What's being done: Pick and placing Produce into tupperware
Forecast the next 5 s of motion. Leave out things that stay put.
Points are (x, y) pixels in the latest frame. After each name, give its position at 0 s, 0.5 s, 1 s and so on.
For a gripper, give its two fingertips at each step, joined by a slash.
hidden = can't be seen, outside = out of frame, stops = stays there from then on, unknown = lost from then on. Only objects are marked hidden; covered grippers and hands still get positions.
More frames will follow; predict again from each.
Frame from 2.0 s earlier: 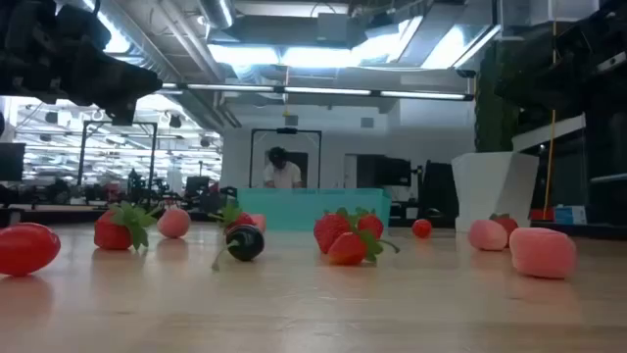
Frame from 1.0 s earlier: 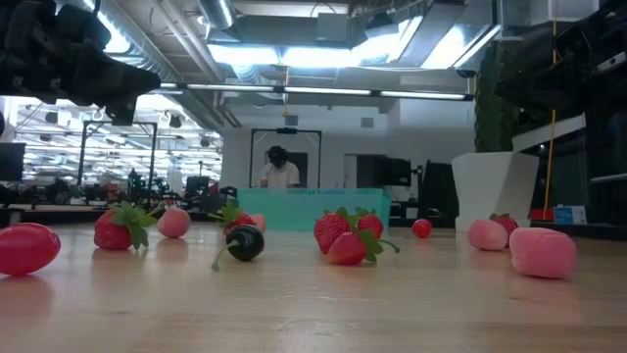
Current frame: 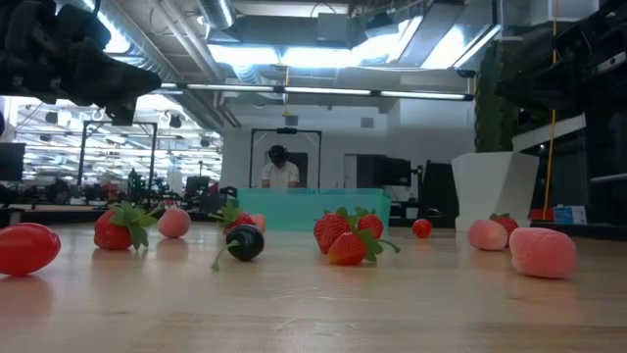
robot's left gripper: (159, 85)/(156, 82) (160, 87)/(155, 81) (161, 87)/(155, 81) (161, 87)/(155, 81) (160, 86)/(156, 82) (159, 84)/(157, 82) (161, 73)/(160, 73) (165, 82)/(165, 81) (161, 69)/(161, 69) (185, 66)/(185, 66) (233, 83)/(233, 82)
robot's right gripper: (499, 92)/(498, 93) (499, 92)/(498, 93) (499, 92)/(498, 93) (499, 92)/(498, 93) (499, 92)/(498, 93) (499, 92)/(498, 93) (499, 91)/(498, 92) (506, 85)/(505, 86) (504, 95)/(503, 96) (489, 73)/(489, 73) (477, 68)/(476, 68)

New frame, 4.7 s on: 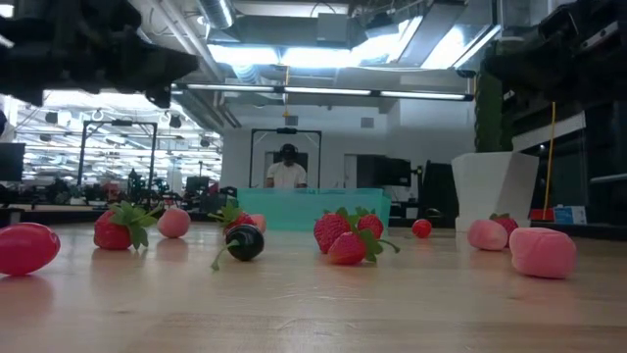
robot's left gripper: (202, 64)/(202, 64) (238, 96)/(238, 96) (230, 104)/(230, 104) (229, 107)/(229, 107) stops
robot's right gripper: (485, 63)/(484, 64) (481, 61)/(481, 61) (480, 105)/(480, 106) (490, 132)/(490, 134) (503, 149)/(500, 159) (514, 171)/(512, 180) (509, 218)/(508, 218) (496, 217)/(496, 218) (502, 235)/(502, 234) (501, 235)/(501, 234) (507, 252)/(507, 250)

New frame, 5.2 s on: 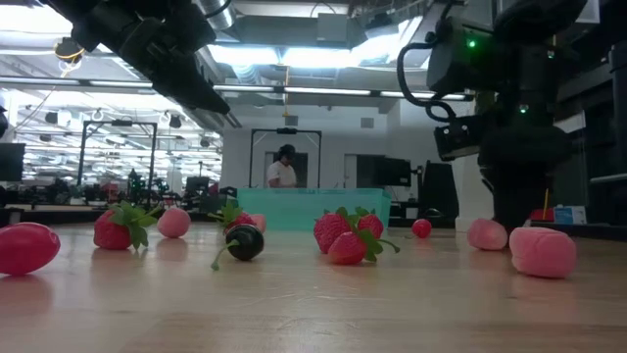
red strawberry: hidden hidden (501, 224) (491, 175) (476, 124) (459, 91) (456, 75) (468, 64) (468, 70) (468, 76) (436, 90)
robot's right gripper: (502, 251)/(502, 249) (502, 250)/(502, 249) (499, 240)/(498, 240) (487, 189)/(486, 193) (467, 122)/(468, 128) (455, 98)/(454, 105) (447, 71)/(445, 80) (472, 51)/(462, 62) (470, 54)/(462, 65) (459, 73)/(458, 81) (453, 85)/(453, 93)

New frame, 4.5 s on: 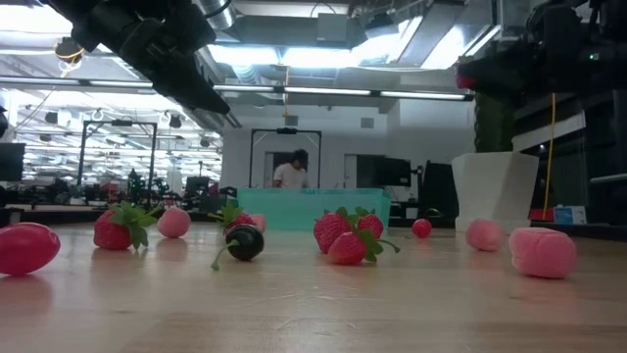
red strawberry: (468, 76) (436, 90) (404, 104) (371, 119) (361, 136) (355, 141) (354, 172) hidden hidden hidden hidden
robot's right gripper: (459, 73)/(458, 81) (453, 85)/(453, 93) (413, 103)/(415, 110) (362, 118)/(366, 123) (352, 140)/(357, 144) (351, 143)/(355, 146) (347, 176)/(351, 179) (341, 201)/(345, 203) (341, 212)/(344, 214) (342, 213)/(347, 216) (342, 197)/(344, 198)

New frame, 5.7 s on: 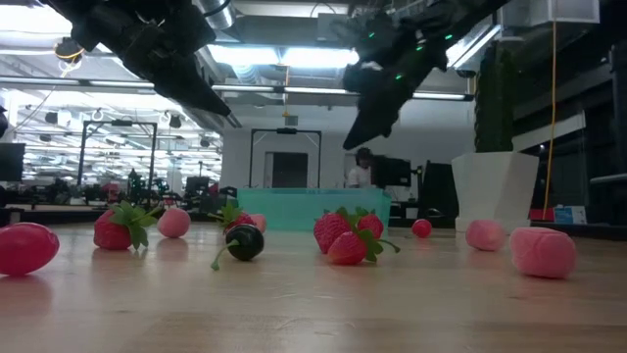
robot's left gripper: (227, 113)/(227, 113) (227, 112)/(227, 112) (209, 98)/(209, 98) (188, 88)/(188, 88) (187, 79)/(187, 79) (187, 80)/(187, 80) (187, 83)/(187, 83) stops
robot's right gripper: (348, 147)/(348, 147) (392, 104)/(392, 104) (417, 93)/(417, 93) (419, 83)/(419, 83) (460, 59)/(459, 60) (489, 78)/(488, 79) (488, 104)/(488, 104) (493, 135)/(492, 135) (492, 150)/(491, 151) (510, 182)/(502, 189) (504, 184)/(492, 194)

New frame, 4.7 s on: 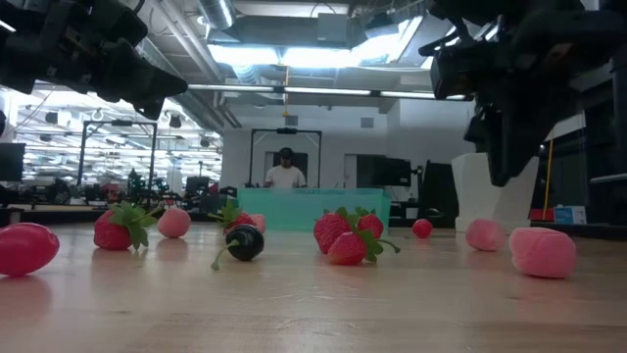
pink marshmallow: (485, 235) (485, 235) (485, 235) (483, 235) (483, 235) (480, 234) (475, 220) (466, 147) (470, 103) (476, 114) (471, 100)
robot's right gripper: (509, 181)/(498, 191) (501, 195)/(488, 202) (497, 241)/(485, 240) (484, 243)/(473, 243) (488, 254)/(476, 252) (484, 257)/(477, 255) (480, 249)/(476, 249) (463, 157)/(459, 161) (468, 104)/(464, 110) (471, 124)/(466, 131) (461, 102)/(456, 108)

